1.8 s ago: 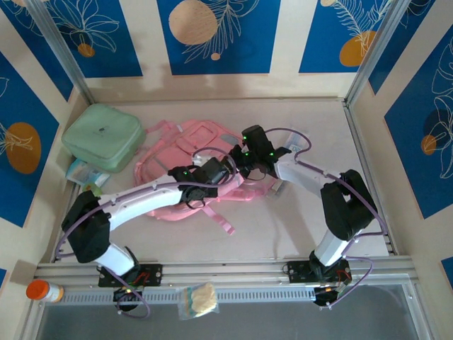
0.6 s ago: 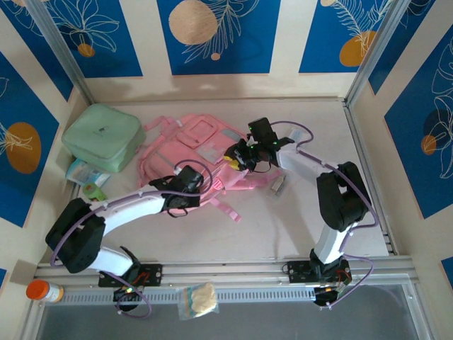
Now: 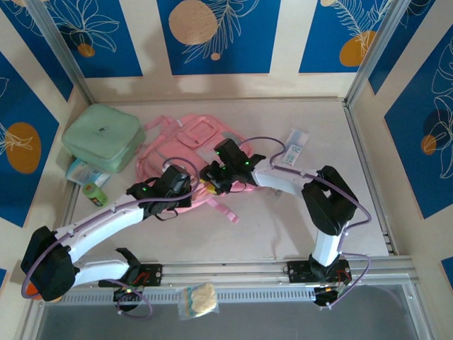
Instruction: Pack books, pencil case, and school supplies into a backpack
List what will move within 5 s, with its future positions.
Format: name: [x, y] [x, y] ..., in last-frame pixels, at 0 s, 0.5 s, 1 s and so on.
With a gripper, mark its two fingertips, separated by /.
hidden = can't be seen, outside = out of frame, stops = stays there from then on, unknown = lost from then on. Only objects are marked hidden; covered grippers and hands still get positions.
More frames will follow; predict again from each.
pink backpack: [193, 161] [195, 161] [197, 162] [198, 163] [200, 165] stops
left gripper: [188, 186]/[188, 188] [194, 188]/[194, 191] [198, 190]/[198, 193] [195, 189]/[195, 192] [191, 189]/[191, 192] [181, 188]/[181, 191] [172, 187]/[172, 190] [164, 181]/[165, 184] [167, 181]/[170, 192] [189, 179]/[191, 194] [216, 174]/[217, 188]
right gripper: [201, 181]/[210, 191] [212, 172]/[217, 178] [219, 168]/[221, 171] [213, 178]/[218, 184] [209, 184]/[216, 193] [219, 176]/[223, 182] [228, 168]/[231, 171] [232, 164]/[234, 168] [259, 155]/[268, 166] [279, 147]/[295, 162] [281, 147]/[301, 161]

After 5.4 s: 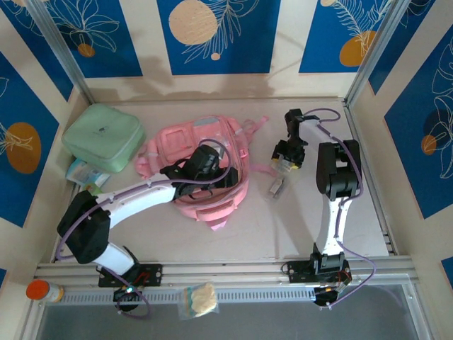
long clear ruler packet: [286, 157] [290, 161] [294, 165] [295, 167] [294, 165] [292, 162] [296, 151] [293, 142] [264, 152] [260, 160] [263, 162]
small clear packet with gray tool: [277, 186] [274, 192] [271, 197] [270, 200] stops
left gripper: [228, 174]/[228, 188] [246, 175]/[246, 186] [265, 176]/[264, 185] [276, 177]/[275, 183] [275, 176]/[275, 182] [275, 176]/[275, 181] [267, 165]/[266, 172] [250, 159]/[247, 168] [212, 183]/[206, 193] stops
right gripper: [274, 159]/[294, 169] [281, 164]/[298, 176] [288, 169]/[302, 183] [291, 170]/[303, 185] [288, 167]/[298, 181] [289, 170]/[293, 175] [291, 163]/[293, 165] [288, 156]/[290, 158] [267, 165]/[268, 167] [262, 171]/[263, 173] [265, 171]/[267, 173]

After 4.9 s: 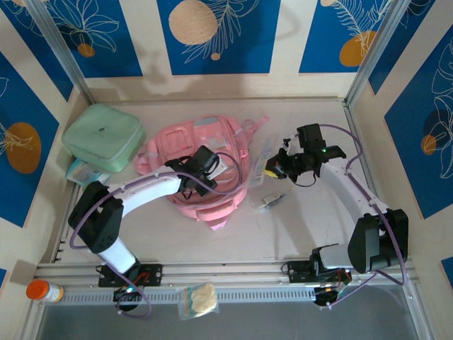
pink backpack: [198, 168] [198, 167] [197, 163] [203, 166] [205, 168] [207, 169] [207, 169] [207, 169] stops
long clear ruler packet: [263, 161] [265, 163] [269, 162] [265, 160] [242, 158] [228, 157] hidden hidden hidden hidden hidden
left gripper: [213, 185]/[204, 195] [213, 185]/[206, 193] [210, 180]/[208, 183] [211, 161]/[209, 164] [214, 154]/[212, 157] [216, 150]/[214, 153] [216, 150]/[214, 153] [217, 153]/[214, 158] [218, 161]/[215, 172] [180, 170]/[183, 184] [178, 176]/[179, 189]
right gripper: [265, 171]/[266, 173] [268, 172]/[270, 174] [272, 169]/[274, 171] [268, 167]/[269, 169] [238, 170]/[239, 172] [218, 171]/[220, 173] [214, 172]/[217, 177] [222, 174]/[228, 183] [252, 172]/[258, 181] [241, 193]/[248, 203] [234, 195]/[242, 205]

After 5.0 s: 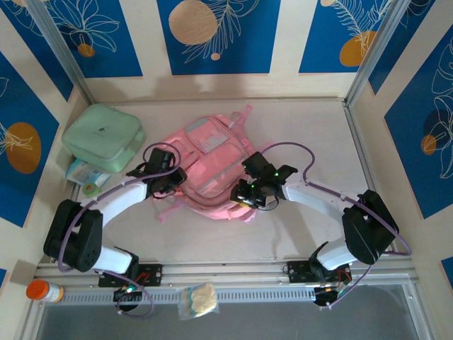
pink backpack: [210, 168] [211, 166] [211, 158] [213, 155] [216, 155] [218, 155] stops
left gripper: [178, 176]/[179, 189] [182, 183]/[181, 186] [187, 179]/[185, 183] [193, 178]/[191, 181] [196, 178]/[194, 181] [196, 178]/[195, 182] [197, 181]/[196, 184] [197, 181]/[195, 184] [197, 180]/[195, 184] [198, 177]/[197, 182] [201, 173]/[199, 180]
right gripper: [234, 195]/[242, 205] [237, 198]/[239, 201] [248, 175]/[252, 180] [243, 170]/[249, 179] [217, 184]/[220, 195] [204, 177]/[206, 189] [205, 179]/[207, 189] [206, 181]/[207, 190] [203, 182]/[205, 188] [206, 183]/[208, 188] [213, 184]/[214, 188]

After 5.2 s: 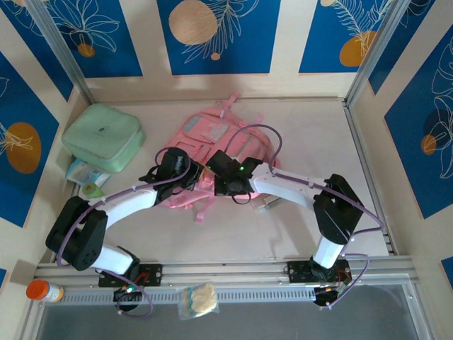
pink backpack: [219, 157] [219, 156] [217, 153] [215, 150] [215, 150] [213, 150] [214, 147] [213, 145] stops
left gripper: [202, 171]/[200, 179] [202, 169]/[198, 179] [197, 168]/[191, 177] [190, 169]/[184, 177] [214, 178]/[209, 188] [205, 178]/[203, 181] [192, 162]/[190, 165] [195, 165]/[193, 170] [199, 169]/[196, 174] [200, 166]/[197, 174] [200, 165]/[197, 174]
right gripper: [216, 184]/[217, 188] [214, 183]/[215, 186] [221, 183]/[222, 187] [219, 182]/[219, 186] [219, 182]/[219, 186] [220, 182]/[221, 186] [221, 182]/[222, 186] [218, 180]/[219, 186] [215, 178]/[217, 187] [214, 171]/[216, 181] [214, 164]/[215, 174]

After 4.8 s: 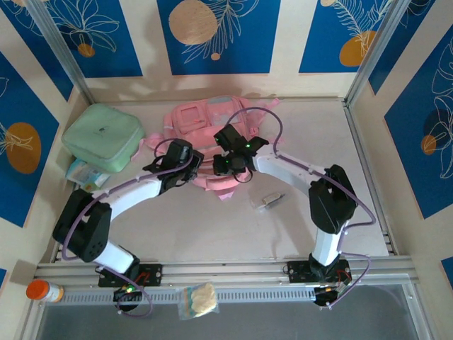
pink backpack: [211, 143] [211, 143] [211, 142] [211, 141] [211, 143] [211, 144] [210, 146] [207, 158] [206, 161] [204, 158] [201, 156]
left gripper: [200, 163]/[196, 172] [201, 167]/[197, 176] [204, 169]/[201, 177] [204, 169]/[202, 173] [201, 163]/[199, 167] [200, 162]/[198, 166] [196, 164]/[194, 168] [179, 171]/[177, 175] [167, 170]/[165, 173] [163, 162]/[161, 165] [161, 160]/[159, 163]
right gripper: [214, 164]/[215, 174] [214, 164]/[216, 174] [216, 163]/[218, 173] [216, 162]/[217, 172] [210, 161]/[211, 170] [208, 161]/[210, 168] [213, 165]/[214, 169] [220, 177]/[221, 181] [226, 177]/[226, 180] [229, 169]/[230, 172] [236, 156]/[238, 159]

